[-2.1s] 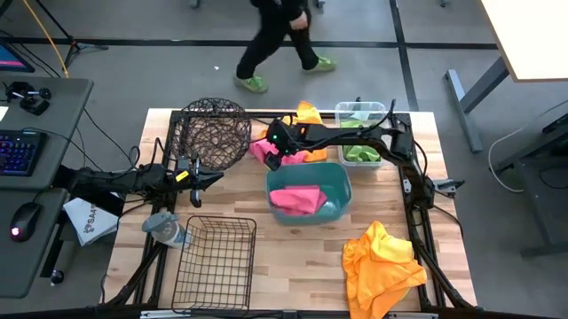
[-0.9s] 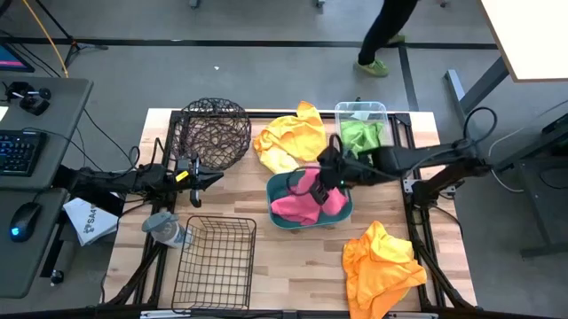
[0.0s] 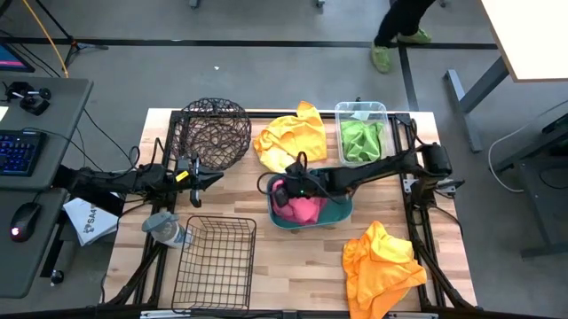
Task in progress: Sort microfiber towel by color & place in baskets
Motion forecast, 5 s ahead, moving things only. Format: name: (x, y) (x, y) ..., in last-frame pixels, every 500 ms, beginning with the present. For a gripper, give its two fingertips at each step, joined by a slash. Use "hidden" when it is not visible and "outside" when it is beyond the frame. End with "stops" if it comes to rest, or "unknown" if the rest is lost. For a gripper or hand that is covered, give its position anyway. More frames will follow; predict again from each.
orange towel: (378, 269) (378, 269) (378, 269) (378, 269) (378, 269) (378, 269) (368, 254) (319, 184) (255, 113) (231, 114) (229, 126)
right gripper: (278, 193)/(279, 197) (278, 189)/(279, 192) (285, 185)/(288, 197) (310, 182)/(311, 198) (343, 229)/(353, 243) (360, 251)/(366, 258) (362, 230)/(364, 233) (316, 142)/(316, 146) (251, 80)/(250, 83) (227, 73)/(225, 76) (233, 90)/(234, 96)

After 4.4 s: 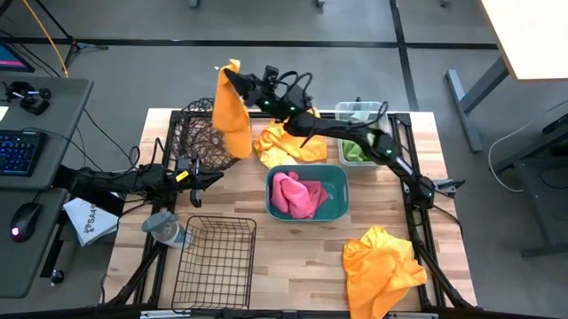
orange towel: (232, 112) (229, 123) (227, 135) (225, 147) stops
orange towel: (295, 136) (295, 136) (295, 136) (295, 136) (295, 136) (295, 137) (287, 135) (278, 131) (269, 128) (231, 134) (221, 140)
right gripper: (225, 69)/(224, 72) (231, 87)/(232, 92) (237, 105)/(240, 112) (243, 122)/(248, 132) (264, 123)/(267, 133) (285, 125)/(285, 134) (285, 122)/(284, 130) (279, 119)/(278, 125) (273, 116)/(272, 120) (233, 119)/(233, 122) (217, 127)/(216, 130)

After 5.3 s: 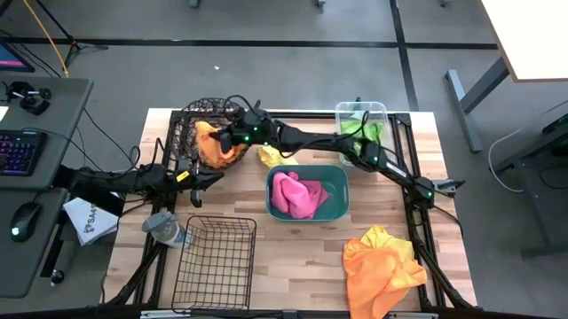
right gripper: (210, 133)/(209, 136) (220, 124)/(214, 136) (236, 125)/(231, 139) (270, 141)/(269, 157) (283, 167)/(282, 182) (285, 161)/(284, 175) (285, 161)/(284, 175) (285, 161)/(284, 174) (283, 159)/(282, 172) (265, 124)/(264, 139) (251, 129)/(254, 138)

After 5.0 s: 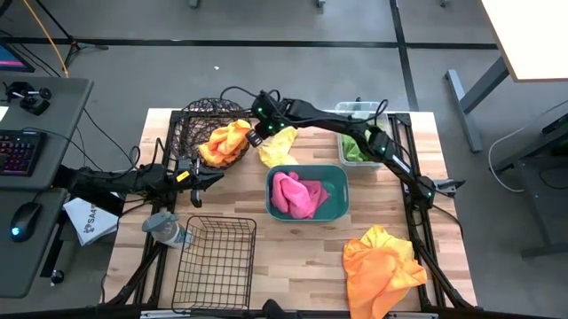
orange towel: (380, 276) (380, 276) (380, 276) (380, 276) (380, 276) (380, 276) (379, 277) (358, 255) (307, 195) (256, 136) (232, 122)
right gripper: (251, 129)/(254, 138) (237, 137)/(240, 145) (236, 152)/(239, 158) (284, 191)/(291, 199) (333, 231)/(343, 240) (368, 262)/(381, 271) (379, 274)/(389, 281) (358, 251)/(361, 254) (300, 180)/(302, 183) (242, 110)/(242, 113) (218, 92)/(217, 97)

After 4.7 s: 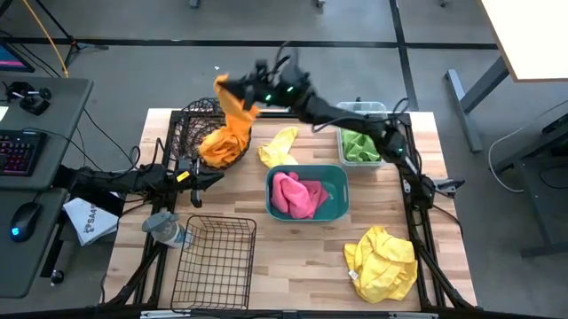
orange towel: (235, 113) (230, 128) (224, 143) stops
yellow towel: (278, 149) (278, 149) (278, 149) (278, 149) (278, 149) (278, 149) (278, 149) (278, 149) (278, 149) (278, 145) (277, 126)
right gripper: (219, 82)/(218, 85) (218, 99)/(216, 105) (216, 117)/(213, 124) (235, 108)/(233, 116) (247, 104)/(248, 113) (240, 122)/(243, 130) (236, 141)/(239, 147) (250, 139)/(254, 148) (264, 141)/(268, 150) (271, 144)/(272, 149) (265, 121)/(265, 124)

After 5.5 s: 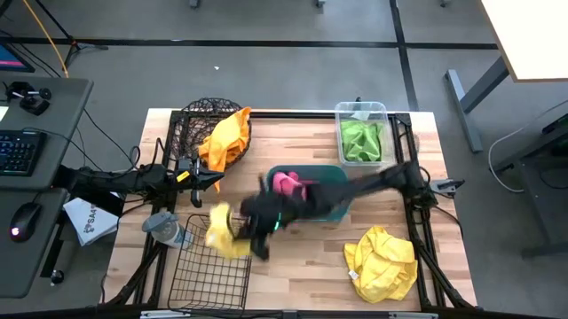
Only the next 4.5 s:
yellow towel: (226, 234) (212, 254) (213, 261) (216, 265) stops
yellow towel: (381, 264) (381, 264) (381, 264) (381, 264) (381, 264) (379, 263) (351, 251) (294, 244) (224, 247) (217, 270)
right gripper: (234, 235)/(235, 238) (216, 255)/(216, 263) (246, 257)/(251, 278) (316, 272)/(332, 289) (363, 255)/(379, 271) (371, 260)/(377, 265) (359, 239)/(361, 243) (303, 238)/(304, 242) (227, 246)/(228, 250) (227, 256)/(225, 269)

